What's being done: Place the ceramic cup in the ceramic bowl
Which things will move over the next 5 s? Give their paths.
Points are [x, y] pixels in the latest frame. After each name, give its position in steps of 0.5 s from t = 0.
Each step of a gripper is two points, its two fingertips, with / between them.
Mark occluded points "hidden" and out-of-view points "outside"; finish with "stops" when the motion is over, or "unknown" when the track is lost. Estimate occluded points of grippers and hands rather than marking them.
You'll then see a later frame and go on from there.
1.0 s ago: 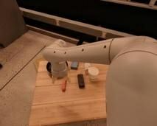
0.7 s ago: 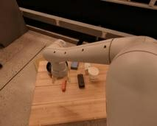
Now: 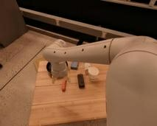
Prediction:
robot's right gripper: [54, 83]/[70, 81] [54, 83]/[70, 81] [54, 83]/[70, 81] [55, 73]/[69, 68] [56, 65]/[70, 59] [67, 61]/[81, 57] [73, 62]/[87, 59] [78, 64]/[92, 64] [80, 67]/[93, 68] [81, 70]/[93, 71] [82, 73]/[92, 73]

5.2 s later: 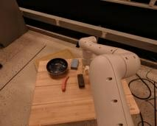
white ceramic cup: [93, 74] hidden [89, 64] hidden hidden hidden hidden hidden hidden hidden [53, 65]
robot's right gripper: [84, 73]/[90, 73] [86, 71]/[87, 71] [82, 63]/[83, 63] [70, 56]/[71, 55] [60, 56]/[61, 55] [52, 59]/[53, 58] [55, 62]/[56, 62] [54, 68]/[55, 67] [50, 69]/[60, 63] [50, 68]/[63, 61] [51, 69]/[64, 62]

